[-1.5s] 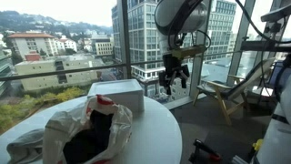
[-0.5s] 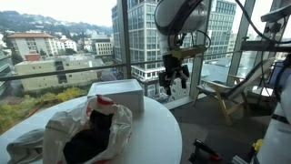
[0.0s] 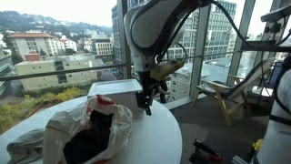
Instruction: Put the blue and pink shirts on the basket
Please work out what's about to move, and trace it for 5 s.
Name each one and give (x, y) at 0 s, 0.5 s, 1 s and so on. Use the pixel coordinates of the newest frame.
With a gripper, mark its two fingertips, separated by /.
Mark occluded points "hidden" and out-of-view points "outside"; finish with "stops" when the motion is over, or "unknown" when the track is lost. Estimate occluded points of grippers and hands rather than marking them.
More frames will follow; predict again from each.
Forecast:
dark blue shirt: (90, 139) (89, 140) (88, 142) (87, 143) (87, 146) (87, 149) (88, 145) (90, 134) (95, 118) (89, 100) (91, 77)
pink shirt: hidden hidden hidden hidden hidden hidden hidden hidden (93, 156) (91, 150) (96, 145)
white and red plastic bag: (87, 133) (87, 134) (86, 135) (86, 136) (88, 138) (87, 138) (87, 136) (91, 131) (93, 129) (92, 130) (96, 129)
gripper: (163, 102)/(150, 114) (130, 122)/(112, 137) (103, 137)/(81, 154) (99, 131)/(82, 147) (104, 132)/(92, 144) (102, 137)/(98, 141) (105, 139)/(103, 141) (103, 118)/(100, 119) (108, 104)/(105, 105) (101, 91)/(98, 92) (98, 58)/(94, 58)

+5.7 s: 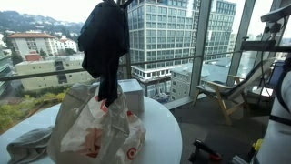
dark blue shirt: (105, 47) (123, 99) (133, 120) (133, 120) (133, 120) (133, 120) (133, 120) (133, 120) (129, 110) (124, 98) (116, 84)
pink shirt: (92, 142) (99, 143) (101, 142) (101, 142) (101, 142) (101, 142) (101, 142) (101, 142) (101, 142) (102, 142) (106, 138)
white and red plastic bag: (96, 128) (101, 138) (105, 142) (105, 142) (105, 142) (105, 142) (105, 142) (105, 142) (105, 142) (105, 142) (105, 139)
gripper: (114, 19)/(110, 18) (126, 6)/(123, 5) (142, 42)/(134, 42) (157, 80)/(142, 84) (158, 104)/(144, 109) (149, 116)/(134, 119) (147, 120)/(137, 122) (140, 120)/(138, 120) (137, 107)/(135, 107) (127, 77)/(125, 77) (114, 59)/(112, 59)

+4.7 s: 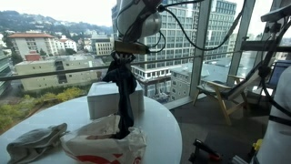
dark blue shirt: (123, 93) (113, 80) (102, 66) (98, 52) (105, 66) (118, 80) (120, 87) (121, 91) stops
pink shirt: (102, 142) (108, 136) (114, 129) (114, 133) stops
white and red plastic bag: (105, 142) (106, 138) stops
gripper: (123, 69)/(121, 69) (109, 56)/(108, 56) (97, 36)/(95, 35) (93, 12)/(91, 12) (104, 37)/(103, 37) (118, 55)/(115, 56) (125, 56)/(115, 59) (129, 50)/(113, 58) (130, 59)/(113, 69) (136, 65)/(119, 75) (154, 84)/(138, 95)

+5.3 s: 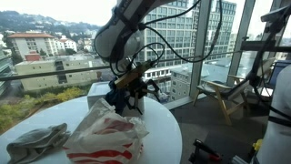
pink shirt: (114, 133) (114, 133) (114, 133) (114, 133) (114, 134) hidden hidden hidden hidden (122, 127) (124, 121)
white and red plastic bag: (106, 136) (106, 136) (106, 136) (106, 136) (106, 136) (106, 136) (107, 137) (108, 137) (113, 135) (116, 132) (117, 131)
gripper: (159, 101)/(143, 112) (140, 113)/(122, 123) (130, 122)/(110, 131) (122, 132)/(101, 138) (127, 134)/(109, 141) (124, 139)/(105, 145) (123, 140)/(107, 145) (118, 141)/(113, 143) (123, 138)/(119, 139) (122, 122)/(118, 123) (131, 110)/(128, 111)

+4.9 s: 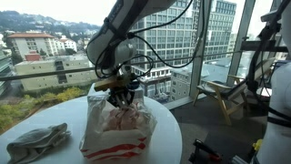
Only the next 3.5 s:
pink shirt: (123, 122) (130, 106) (123, 75) (105, 61) (101, 75) (111, 86) stops
gripper: (129, 111)/(126, 112) (139, 95)/(136, 97) (132, 58)/(128, 59) (109, 50)/(105, 50) (106, 65)/(103, 65) (116, 72)/(109, 74) (126, 69)/(113, 73) (133, 63)/(118, 69)

